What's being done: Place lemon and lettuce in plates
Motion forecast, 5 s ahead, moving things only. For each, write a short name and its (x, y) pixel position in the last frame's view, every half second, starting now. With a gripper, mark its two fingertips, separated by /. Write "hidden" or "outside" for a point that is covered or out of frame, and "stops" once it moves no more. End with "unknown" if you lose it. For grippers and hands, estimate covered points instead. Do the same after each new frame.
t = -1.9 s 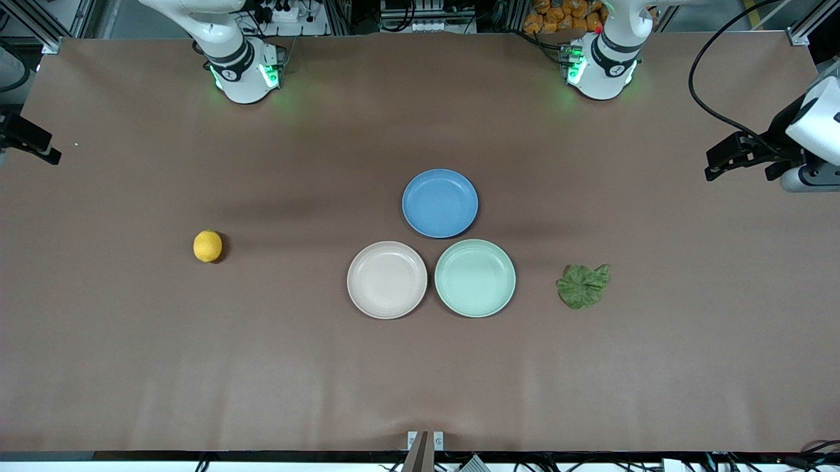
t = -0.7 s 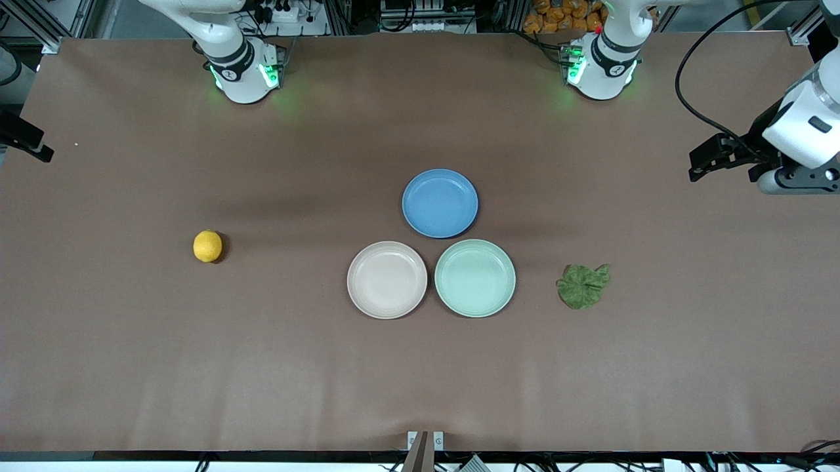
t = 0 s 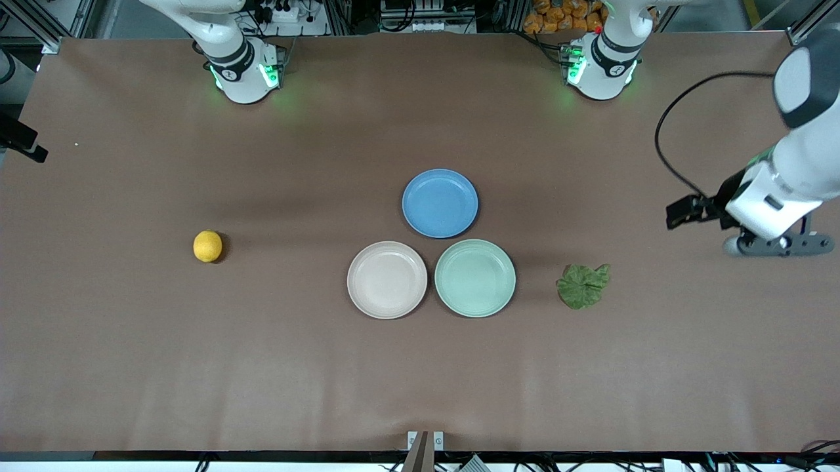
green lettuce leaf: (583, 286) (583, 286) (583, 286) (583, 286) (583, 286) (583, 286) (583, 286) (585, 287) (588, 289) (572, 287) (521, 277)
robot's left gripper: (670, 226)/(719, 226) (646, 269)/(690, 266) (615, 299)/(653, 293) (585, 297)/(620, 292) (567, 297)/(600, 292) (560, 295)/(593, 291) (559, 295)/(592, 292) (571, 298)/(586, 297) (584, 297)/(585, 297) (569, 302)/(570, 302) (514, 291)/(515, 291)
robot's right gripper: outside/(44, 158) outside/(30, 164) outside/(51, 204) (56, 230)/(102, 222) (80, 231)/(123, 228) (110, 236)/(150, 234) (151, 251)/(188, 248) (175, 256)/(210, 252) (194, 260)/(226, 256) (195, 256)/(227, 252) (194, 250)/(226, 246)

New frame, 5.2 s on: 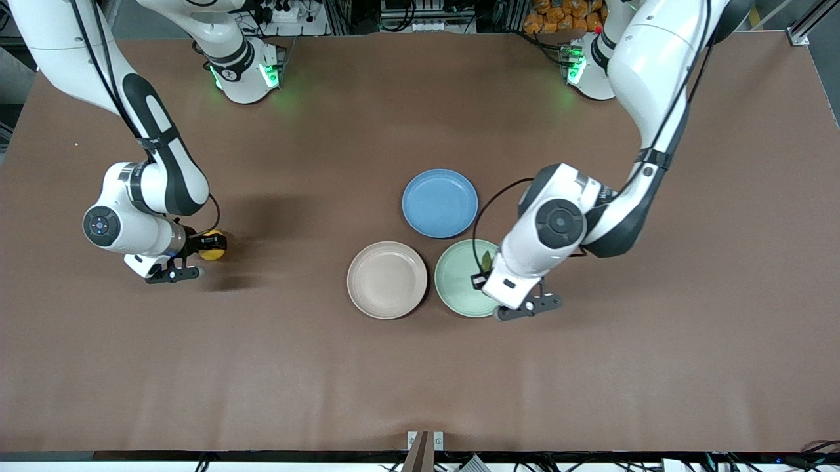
yellow lemon: (211, 245) (222, 249) (256, 263) (310, 276) (346, 285) (360, 291) stops
green lettuce leaf: (496, 273) (485, 279) (487, 289) (490, 295) stops
robot's left gripper: (489, 287)/(490, 287) (472, 290)/(483, 288) (460, 293)/(494, 285) (470, 300)/(505, 291) (503, 311)/(540, 302) (547, 320)/(586, 315) (573, 319)/(613, 316) (593, 317)/(633, 318) (635, 317)/(676, 318) (647, 315)/(689, 315) (663, 307)/(707, 306)
robot's right gripper: (200, 249)/(223, 246) (205, 250)/(227, 248) (234, 264)/(257, 266) (302, 276)/(324, 284) (346, 271)/(367, 283) (332, 272)/(365, 285) (296, 284)/(330, 294) (241, 293)/(275, 298) (223, 284)/(257, 289) (213, 263)/(247, 264) (206, 245)/(241, 246)

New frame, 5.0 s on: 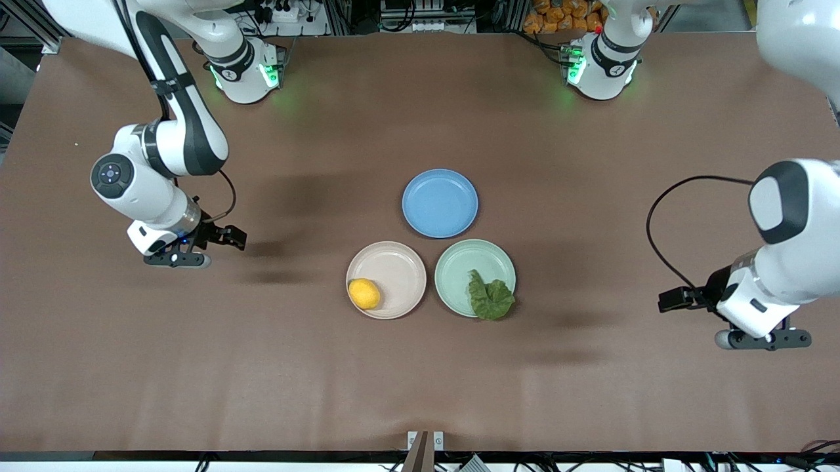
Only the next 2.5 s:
robot's left gripper: (663, 309)/(706, 307) (670, 277)/(719, 276) (688, 225)/(740, 225) (701, 195)/(756, 194) (703, 185)/(759, 184) (700, 187)/(754, 186)
robot's right gripper: (206, 246)/(241, 247) (191, 239)/(228, 238) (169, 238)/(206, 236) (158, 224)/(197, 222) (137, 221)/(179, 218) (86, 203)/(134, 201)

